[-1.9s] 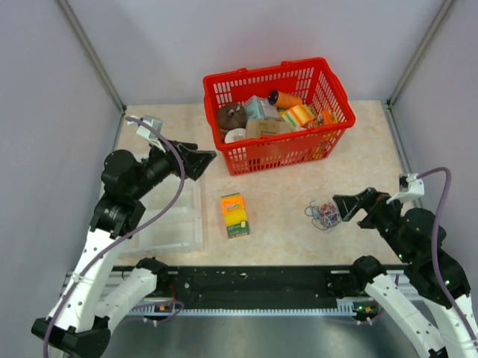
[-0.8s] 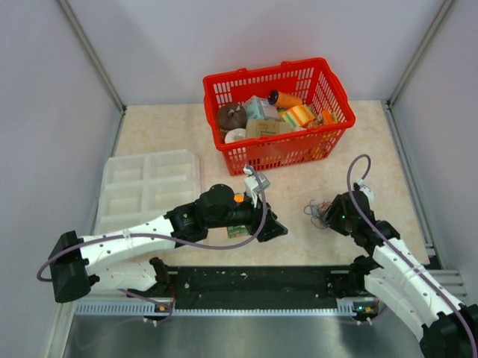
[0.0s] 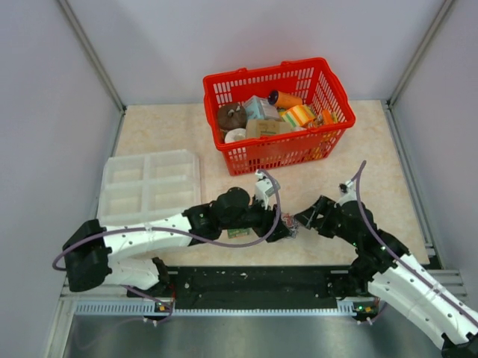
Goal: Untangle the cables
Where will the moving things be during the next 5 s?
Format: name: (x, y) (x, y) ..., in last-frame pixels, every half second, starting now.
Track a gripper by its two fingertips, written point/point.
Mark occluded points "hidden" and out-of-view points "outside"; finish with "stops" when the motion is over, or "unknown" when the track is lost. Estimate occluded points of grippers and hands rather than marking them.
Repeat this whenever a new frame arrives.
multicolored cable bundle: (289, 226) (288, 226) (288, 226) (288, 226) (292, 218) (301, 206) (317, 211) (299, 218) (295, 221) stops
white cable: (289, 226) (288, 226) (288, 226) (288, 226) (291, 218) (300, 206) (317, 211) (299, 218) (295, 221) stops
white cable: (289, 226) (288, 226) (288, 226) (288, 226) (293, 218) (302, 207) (317, 212) (299, 218) (295, 221) stops
robot's left gripper: (282, 224)/(292, 233) (273, 230)/(286, 234) (275, 231)/(281, 232) (279, 227)/(279, 227) (283, 226)/(283, 226) (267, 206)/(267, 206) (231, 166)/(235, 169) (289, 225)/(298, 233) (289, 222)/(290, 223) (284, 218)/(287, 221) (286, 222)/(288, 223)
robot's right gripper: (295, 216)/(308, 221) (290, 228)/(303, 231) (285, 229)/(297, 231) (284, 228)/(296, 231) (282, 226)/(294, 228) (312, 212)/(312, 212) (327, 217)/(327, 217) (307, 220)/(307, 220) (301, 223)/(301, 223) stops

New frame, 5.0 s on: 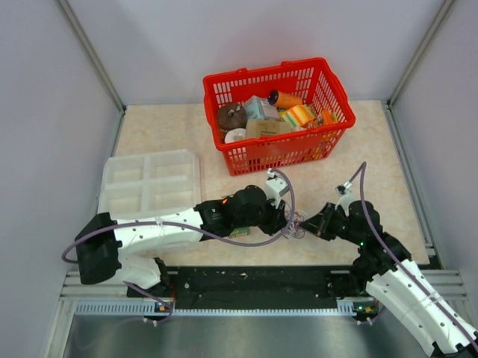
multicolored cable bundle: (294, 223) (305, 213) (301, 221) (298, 229) (298, 230) (297, 230) (301, 226) (311, 216) (326, 202) (346, 206) (365, 209)
white cable: (294, 223) (305, 213) (301, 221) (298, 229) (298, 230) (297, 230) (296, 225) (295, 213) (233, 154) (183, 139) (142, 127)
white cable: (294, 223) (305, 213) (301, 221) (298, 229) (298, 230) (297, 230) (301, 226) (311, 217) (326, 204) (346, 206) (365, 209)
robot's left gripper: (285, 221)/(288, 224) (274, 209)/(274, 209) (249, 178)/(251, 180) (287, 217)/(295, 225) (294, 233)/(302, 237) (293, 233)/(303, 235) (295, 229)/(295, 229) (293, 228)/(293, 228) (221, 160)/(221, 160) (159, 123)/(159, 123) (100, 109)/(100, 109)
robot's right gripper: (299, 224)/(299, 224) (312, 217)/(312, 217) (319, 223)/(319, 224) (305, 224)/(310, 225) (303, 227)/(308, 230) (299, 229)/(299, 229) (299, 230)/(299, 230) (316, 223)/(316, 223) (339, 215)/(339, 215) (360, 220)/(360, 220) (380, 224)/(380, 224)

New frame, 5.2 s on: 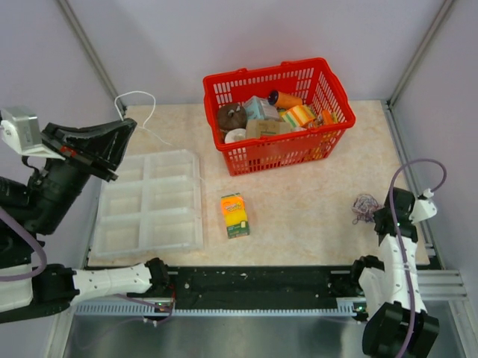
white cable: (155, 134) (168, 127) (190, 137) (215, 150) (259, 207) (259, 242) (252, 246) (252, 246) (250, 246) (244, 246) (243, 246)
robot's left gripper: (134, 118)/(134, 118) (65, 110)/(65, 110) (172, 119)/(172, 119) (197, 108)/(197, 108) (288, 191)/(288, 191) (279, 233)/(279, 233) (276, 240)/(276, 240) (258, 243)/(271, 254) (246, 242)/(272, 248) (227, 256)/(251, 245) (231, 256)/(255, 245)
robot's right gripper: (384, 218)/(384, 218) (389, 215)/(389, 215) (376, 205)/(379, 209) (346, 183)/(362, 196) (332, 193)/(346, 203) (328, 199)/(341, 210) (327, 201)/(340, 211) (326, 199)/(339, 209) stops

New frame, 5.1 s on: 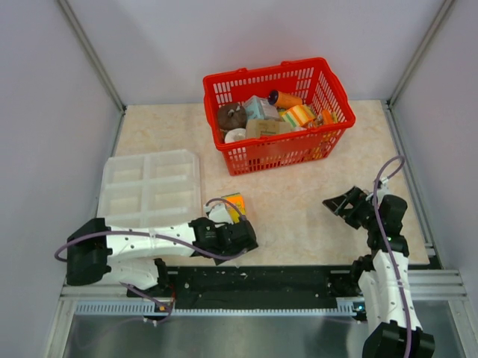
robot's left gripper: (230, 255)/(254, 245) (215, 263)/(238, 251) (241, 254)/(266, 246) (258, 243)/(274, 240) (258, 244)/(272, 243) (265, 243)/(286, 245) (274, 230)/(286, 231) (274, 228)/(274, 228) (258, 181)/(258, 181) (166, 130)/(166, 130) (173, 135)/(173, 135)

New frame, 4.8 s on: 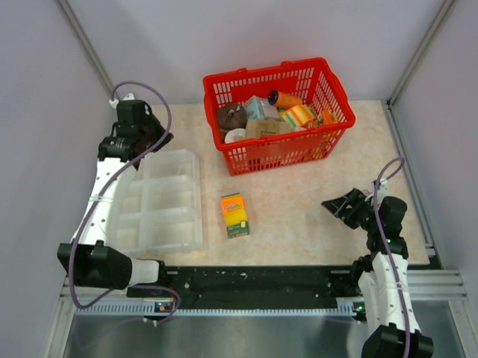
robot's left gripper: (171, 136)/(171, 136) (170, 133)/(170, 133) (172, 142)/(172, 142) (169, 159)/(169, 159) (173, 163)/(173, 163) (162, 164)/(172, 152) (159, 193)/(172, 179) (170, 196)/(178, 182) (166, 184)/(169, 177) (163, 161)/(163, 161) (168, 163)/(168, 163)

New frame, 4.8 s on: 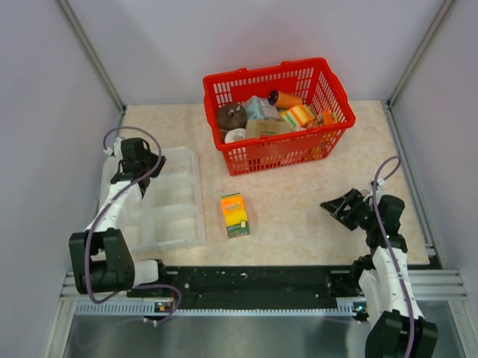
multicolored cable bundle: (364, 205) (364, 205) (364, 205) (364, 205) (337, 214) (306, 224) (300, 225) (300, 222) (305, 217) (320, 208) (282, 217)
white cable: hidden hidden hidden (364, 205) (337, 213) (306, 222) (299, 223) (296, 220) (281, 197) (230, 137) (251, 136)
robot's left gripper: (164, 160)/(164, 160) (170, 170)/(175, 162) (226, 193)/(234, 192) (267, 224)/(275, 229) (276, 227)/(284, 234) (288, 230)/(294, 233) (287, 226)/(293, 228) (289, 227)/(289, 227) (265, 198)/(265, 198) (204, 145)/(204, 145) (247, 148)/(247, 148)
robot's right gripper: (322, 204)/(331, 212) (314, 212)/(320, 217) (303, 211)/(310, 214) (370, 199)/(385, 220) (324, 206)/(324, 206) (304, 222)/(304, 222) (301, 223)/(301, 223) (300, 223)/(300, 223) (321, 217)/(321, 217) (344, 214)/(345, 214) (310, 202)/(324, 206)

